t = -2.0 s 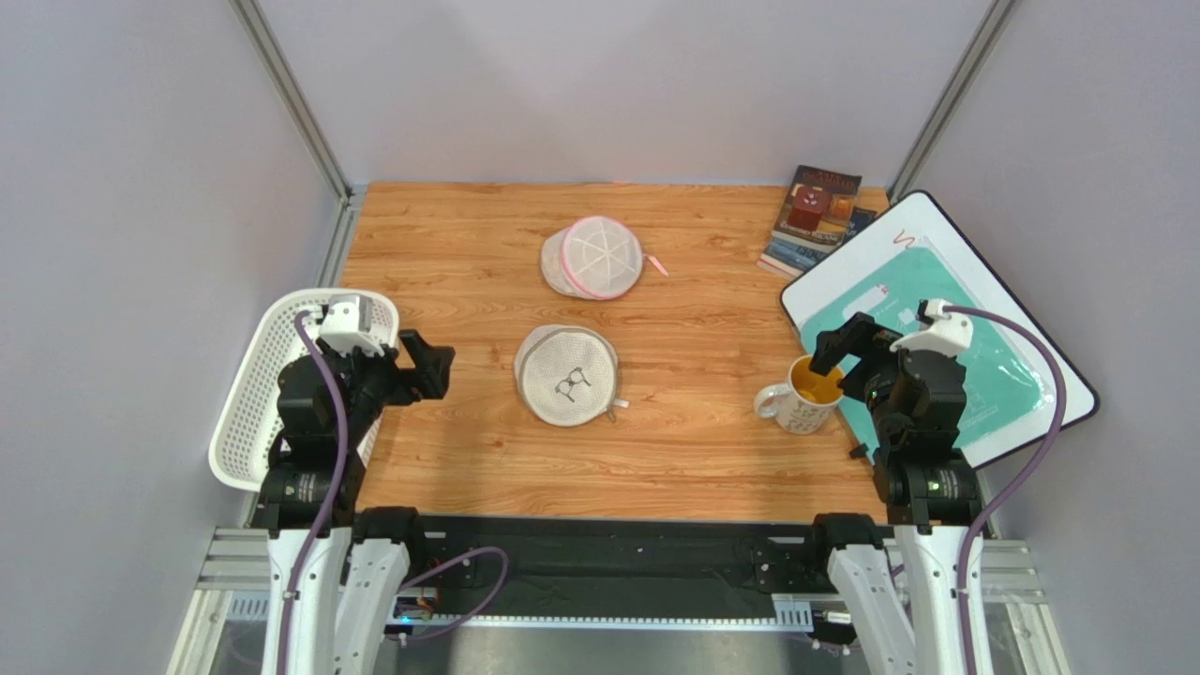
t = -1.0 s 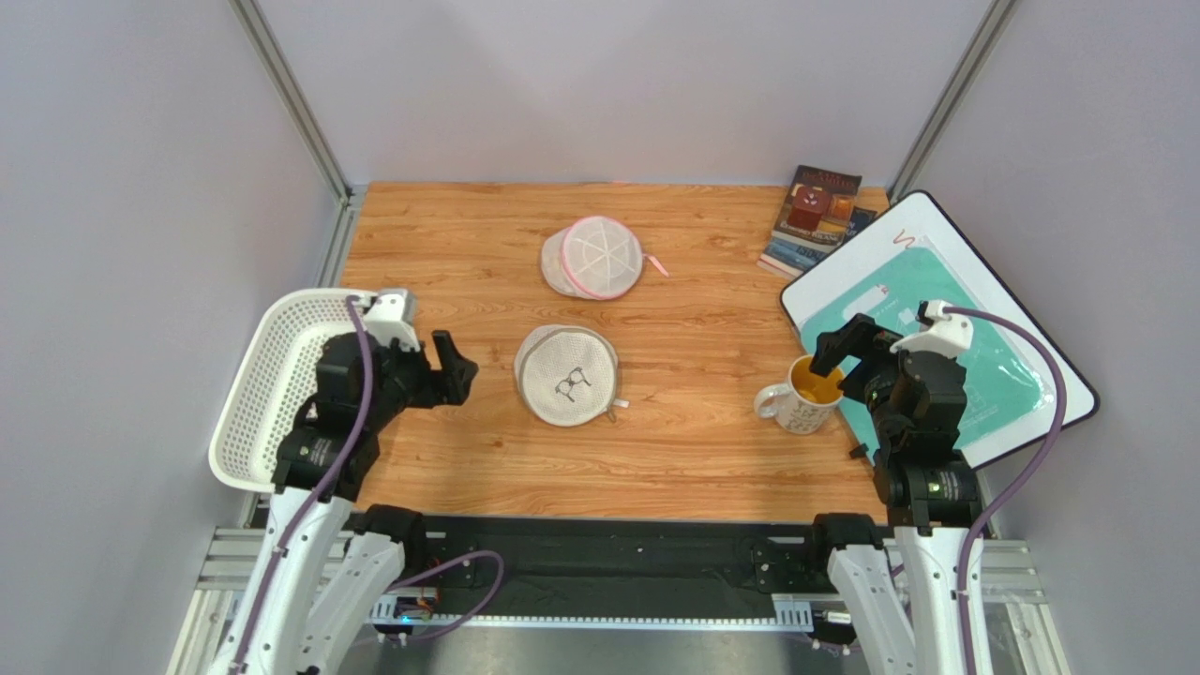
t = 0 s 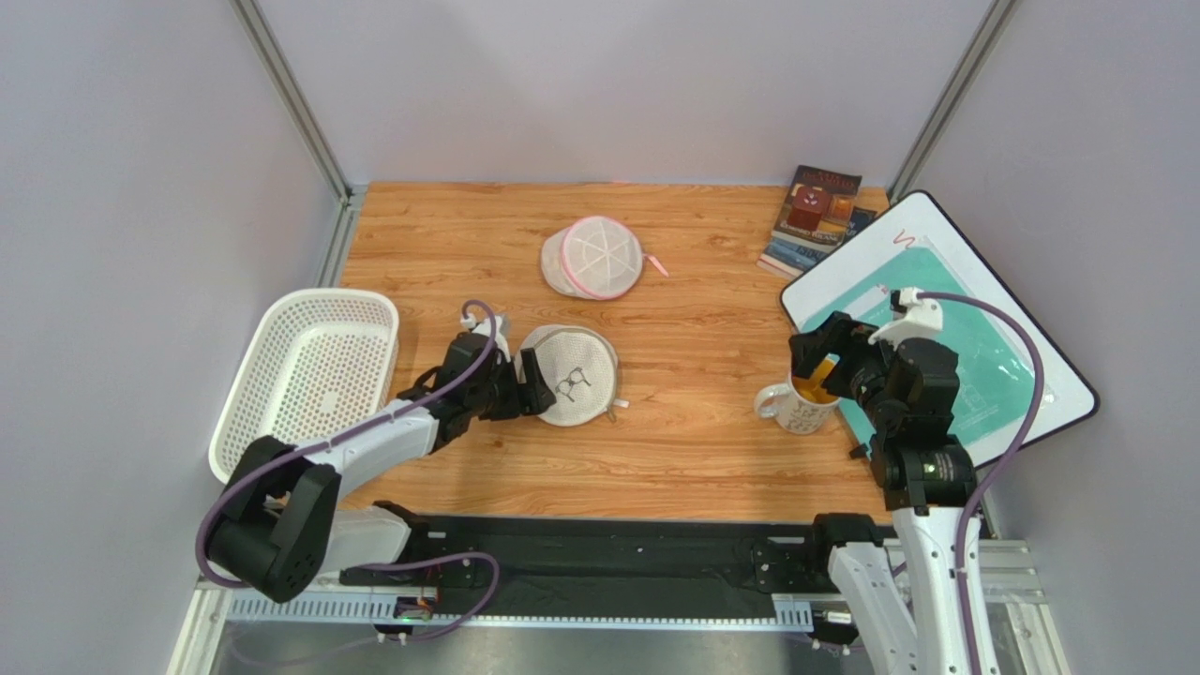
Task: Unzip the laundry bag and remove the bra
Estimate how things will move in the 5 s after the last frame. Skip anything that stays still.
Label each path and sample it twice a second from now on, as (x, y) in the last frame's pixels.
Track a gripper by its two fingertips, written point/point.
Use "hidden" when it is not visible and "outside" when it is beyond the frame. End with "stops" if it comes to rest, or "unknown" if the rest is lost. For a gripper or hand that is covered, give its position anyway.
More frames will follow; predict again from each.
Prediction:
white mesh laundry bag with bra icon: (568, 375) (574, 373) (577, 362) (592, 384) (594, 395) (591, 397) (605, 384) (619, 377) (621, 381) (618, 380) (606, 379)
robot's left gripper: (517, 402)/(553, 397) (537, 393)/(546, 391) (545, 372)/(545, 372) (562, 392)/(562, 392) (570, 402)/(570, 402) (569, 406)/(569, 406) (533, 411)/(567, 417) (543, 431)/(574, 426) (566, 422)/(594, 412) (588, 411)/(603, 405) (590, 406)/(590, 406)
robot's right gripper: (792, 338)/(840, 350) (725, 339)/(769, 336) (661, 356)/(702, 348) (633, 377)/(667, 369) (624, 395)/(655, 386) (620, 391)/(624, 389) (635, 386)/(636, 386) (644, 385)/(644, 385) (644, 388)/(644, 388) (641, 391)/(641, 391) (631, 400)/(661, 401)

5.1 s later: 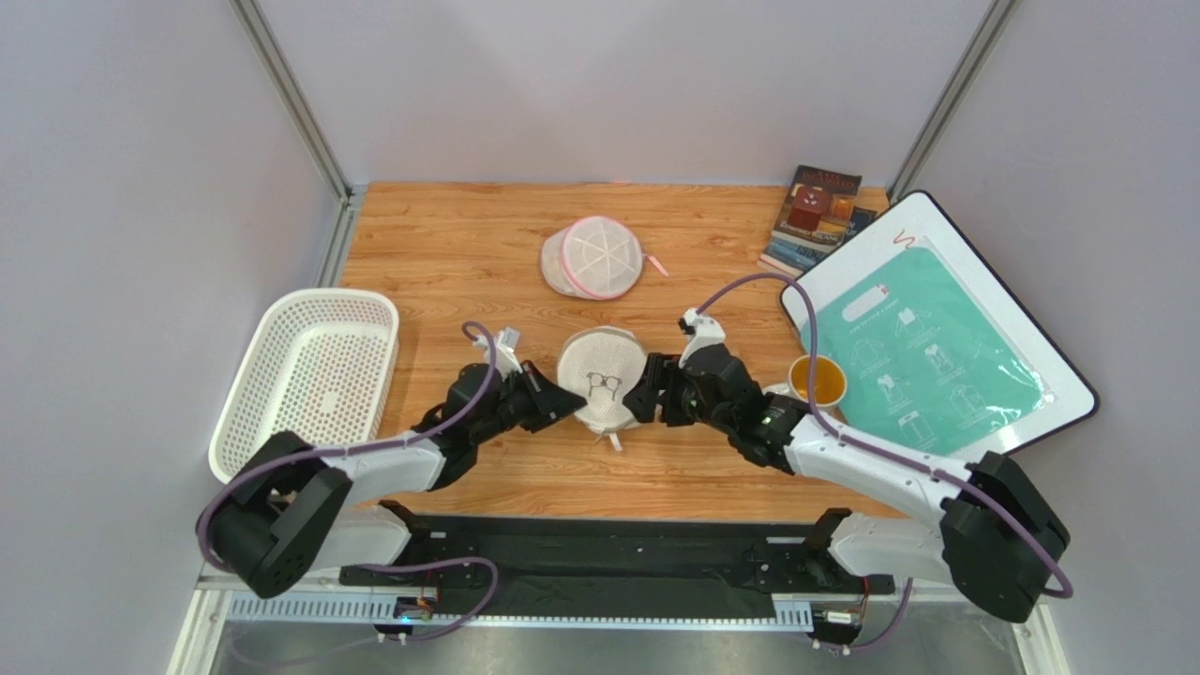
white mesh laundry bag with bra icon: (604, 379) (580, 371) (578, 379) (575, 380) (575, 383) (579, 387) (587, 388) stops
robot's left gripper: (584, 399)/(584, 399) (565, 392)/(565, 392) (558, 400)/(558, 400) (556, 399)/(556, 399) (554, 403)/(554, 403) (559, 408)/(559, 408) (545, 408)/(576, 399) (546, 449)/(578, 442) (556, 449)/(587, 439) (579, 432)/(587, 428) (584, 425)/(584, 425)
robot's right gripper: (625, 400)/(657, 398) (567, 445)/(598, 435) (563, 442)/(590, 433) (572, 434)/(583, 431) (585, 435)/(586, 434) (609, 437)/(609, 437) stops

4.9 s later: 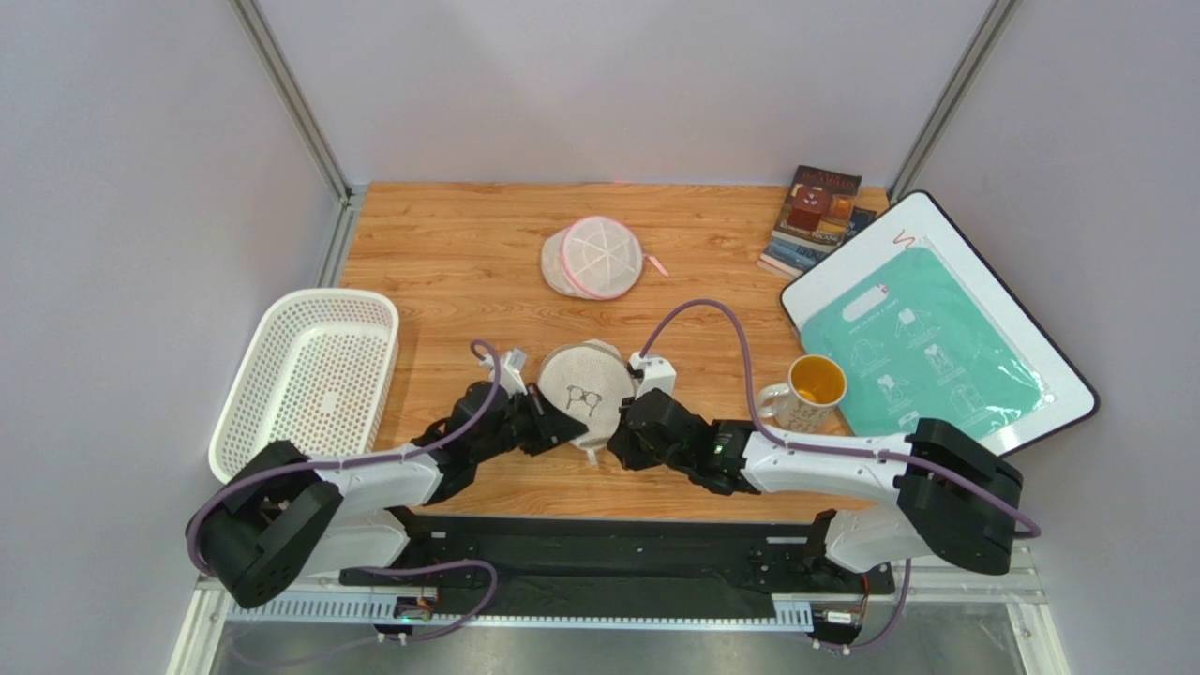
robot's left gripper: (584, 426)/(584, 426) (582, 430)/(582, 430) (576, 426)/(576, 426) (559, 416)/(587, 410) (554, 445)/(584, 440) (556, 452)/(589, 443) (576, 445)/(583, 443) (580, 440)/(580, 440) (576, 434)/(576, 434) (573, 433)/(573, 433) (568, 427)/(568, 427)
robot's right gripper: (613, 443)/(613, 443) (629, 438)/(629, 438) (639, 422)/(639, 422) (649, 434)/(649, 434) (635, 445)/(635, 445) (625, 447)/(625, 447) (622, 449)/(622, 449) (628, 452)/(628, 452) (635, 446)/(635, 446) (646, 431)/(646, 431) (645, 426)/(645, 426)

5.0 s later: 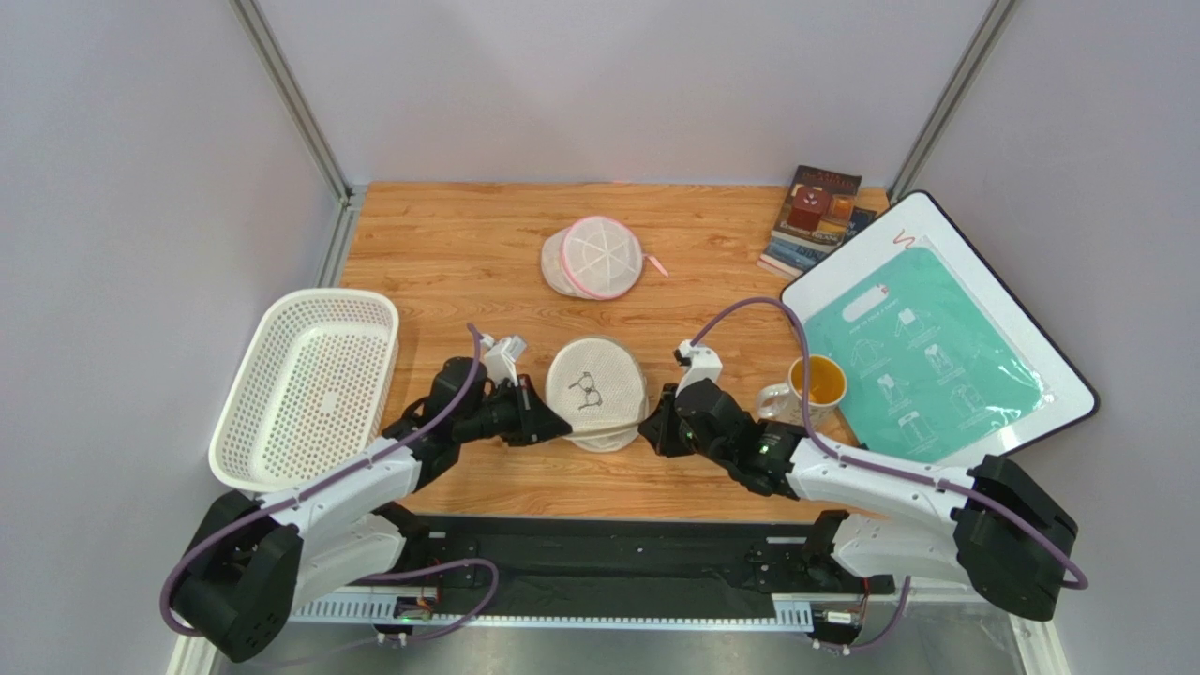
robot's left gripper: (568, 427)/(568, 427) (550, 436)/(581, 434) (558, 453)/(590, 447) (564, 448)/(593, 439) (579, 439)/(579, 439) (576, 436)/(576, 436) (569, 435)/(569, 435) (576, 427)/(576, 427) (557, 414)/(588, 411) (550, 447)/(580, 440) (557, 447)/(587, 437)
robot's right gripper: (645, 426)/(645, 426) (650, 432)/(650, 432) (622, 450)/(622, 450) (606, 457)/(606, 457) (604, 462)/(604, 462) (612, 460)/(612, 460) (631, 449)/(631, 449) (637, 445)/(637, 445) (637, 453)/(637, 453) (614, 459)/(614, 459) (600, 468)/(600, 468)

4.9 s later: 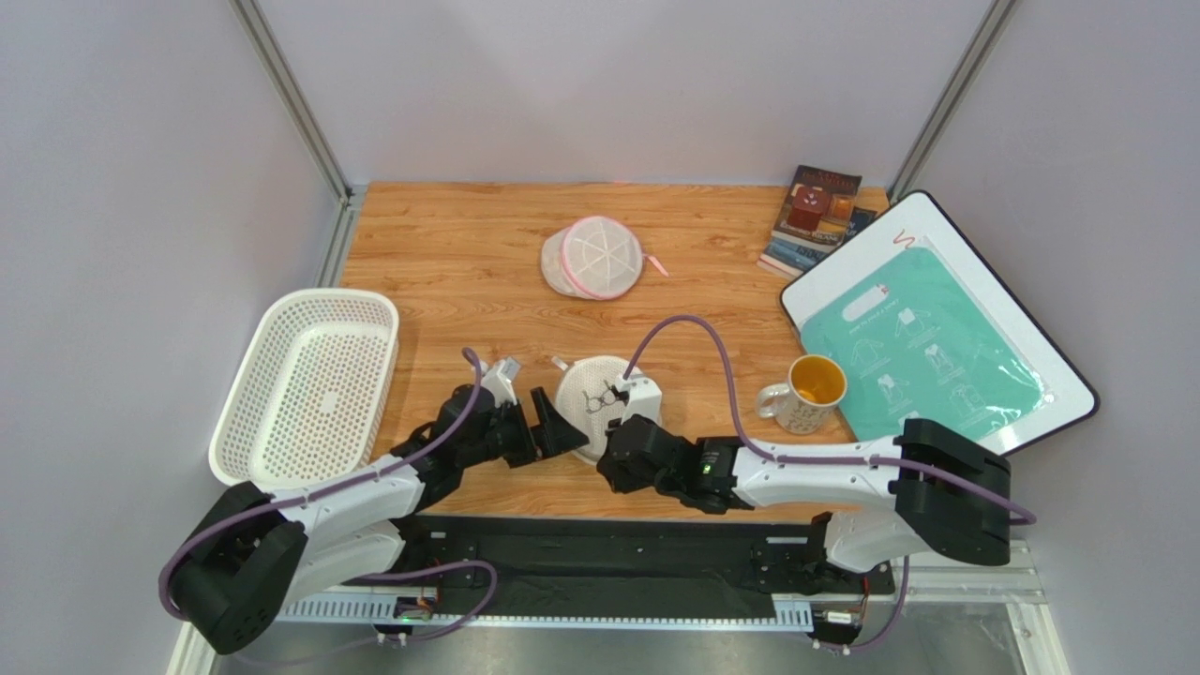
robot's left gripper: (556, 447)/(586, 438) (573, 445)/(578, 443) (579, 436)/(579, 436) (573, 429)/(573, 429) (570, 429)/(570, 429) (562, 437)/(590, 430) (557, 458)/(586, 449) (567, 453)/(584, 446) (579, 441)/(579, 441) (576, 431)/(576, 431) (568, 429)/(568, 429)
robot's right gripper: (602, 466)/(602, 466) (598, 471)/(598, 471) (603, 468)/(603, 468) (620, 467)/(620, 467) (639, 457)/(639, 457) (639, 459)/(639, 459) (611, 461)/(611, 461) (596, 467)/(596, 467) (599, 468)/(599, 468) (614, 466)/(614, 466) (634, 463)/(634, 463)

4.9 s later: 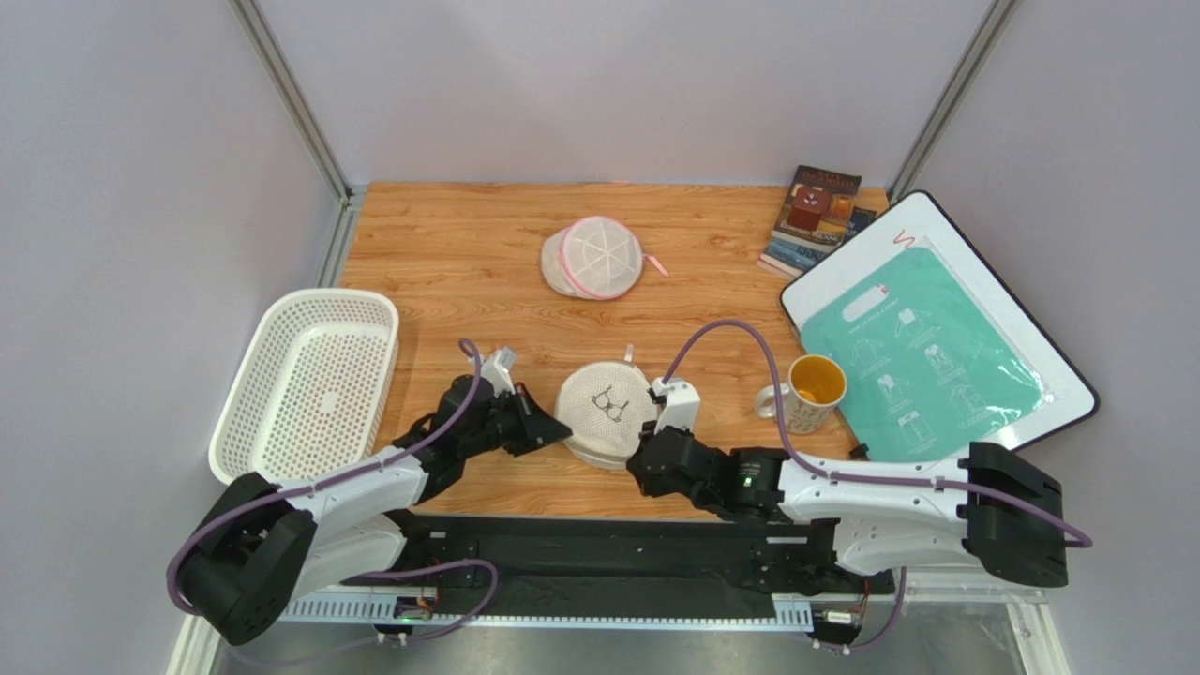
robot's left gripper: (568, 429)/(568, 429) (559, 436)/(590, 428) (555, 456)/(586, 446) (567, 452)/(584, 444) (577, 442)/(577, 442) (572, 435)/(572, 435) (553, 439)/(580, 428) (553, 453)/(581, 444) (560, 454)/(567, 451) (568, 447)/(568, 447) (573, 444)/(573, 444)
robot's right gripper: (632, 463)/(632, 463) (631, 464)/(631, 464) (606, 463)/(606, 463) (587, 470)/(587, 470) (592, 469)/(592, 469) (612, 470)/(612, 470) (623, 468)/(623, 468) (583, 470)/(583, 470) (571, 475)/(571, 475) (576, 476)/(576, 476) (587, 481)/(587, 481)

